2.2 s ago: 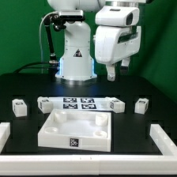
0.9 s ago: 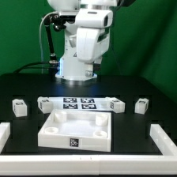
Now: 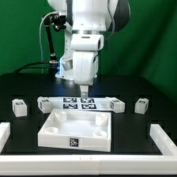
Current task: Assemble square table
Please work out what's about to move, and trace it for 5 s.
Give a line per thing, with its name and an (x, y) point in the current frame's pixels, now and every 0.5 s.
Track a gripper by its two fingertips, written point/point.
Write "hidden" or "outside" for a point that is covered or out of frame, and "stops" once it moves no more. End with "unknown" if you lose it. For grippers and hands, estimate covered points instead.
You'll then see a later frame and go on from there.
white square tabletop: (77, 129) (77, 129) (77, 129) (75, 131) (73, 132) (90, 135) (109, 138) (123, 141) (126, 142) stops
gripper: (85, 97)/(88, 92) (82, 110)/(86, 103) (80, 119)/(84, 111) (81, 117)/(83, 114) (81, 116)/(82, 115) (82, 116)/(82, 115) (107, 120)/(107, 119) (112, 122)/(112, 122) (121, 125)/(120, 124) (122, 127)/(118, 122) (123, 129)/(117, 121)

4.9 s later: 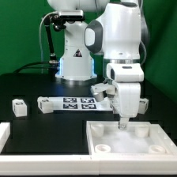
gripper: (123, 129)/(117, 121) (123, 124)/(120, 116) (142, 105)/(147, 100) (136, 103)/(151, 100) (134, 99)/(157, 98) (134, 98)/(158, 99) (133, 97)/(156, 98) (134, 100)/(156, 102) (136, 103)/(157, 105) (134, 105)/(155, 108) (136, 107)/(150, 109)

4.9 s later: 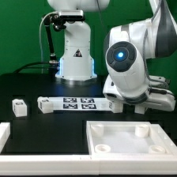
white table leg: (142, 106) (140, 103) (139, 100) (140, 95) (142, 87) (151, 85) (160, 84) (150, 92) (147, 98) (150, 113) (157, 122)
gripper: (134, 106)/(153, 110) (138, 107)/(147, 109) (136, 104)/(145, 105) (136, 96)/(146, 96) (136, 83)/(148, 83) (144, 81)/(156, 80) (154, 76)/(166, 74) (143, 86)/(156, 85) (147, 85)/(160, 84) (144, 101)/(157, 100) (153, 113)/(166, 112)

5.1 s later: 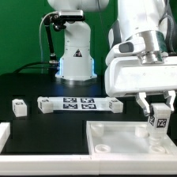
white table leg: (158, 124) (161, 127) (159, 133) (159, 134) (159, 134) (159, 134) (159, 134) (159, 134) (159, 134) stops
gripper: (153, 114)/(166, 113) (156, 117)/(169, 116) (153, 123)/(166, 121) (154, 124)/(167, 123) (146, 125)/(174, 123) (145, 125)/(174, 123) (143, 128)/(173, 124) (143, 126)/(173, 121) (143, 125)/(170, 121) (150, 123)/(165, 123) (159, 122)/(170, 126)

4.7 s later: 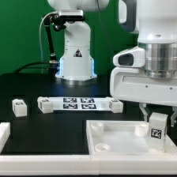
gripper: (153, 122)/(167, 124) (159, 122)/(168, 127) (148, 123)/(175, 128) (142, 126)/(175, 125) (151, 126)/(171, 125) (153, 125)/(167, 128) (158, 125)/(166, 129) (147, 125)/(175, 130) (142, 127)/(175, 128) (151, 128)/(171, 129) (154, 127)/(167, 130)

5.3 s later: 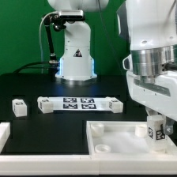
gripper: (158, 127)/(166, 132) (155, 128)/(170, 134) (147, 130)/(175, 134) (144, 129)/(175, 128) (152, 128)/(167, 129) (158, 127)/(164, 132) (149, 127)/(170, 134) (142, 129)/(174, 131) (146, 129)/(173, 129) (154, 127)/(167, 130) (161, 126)/(166, 132)

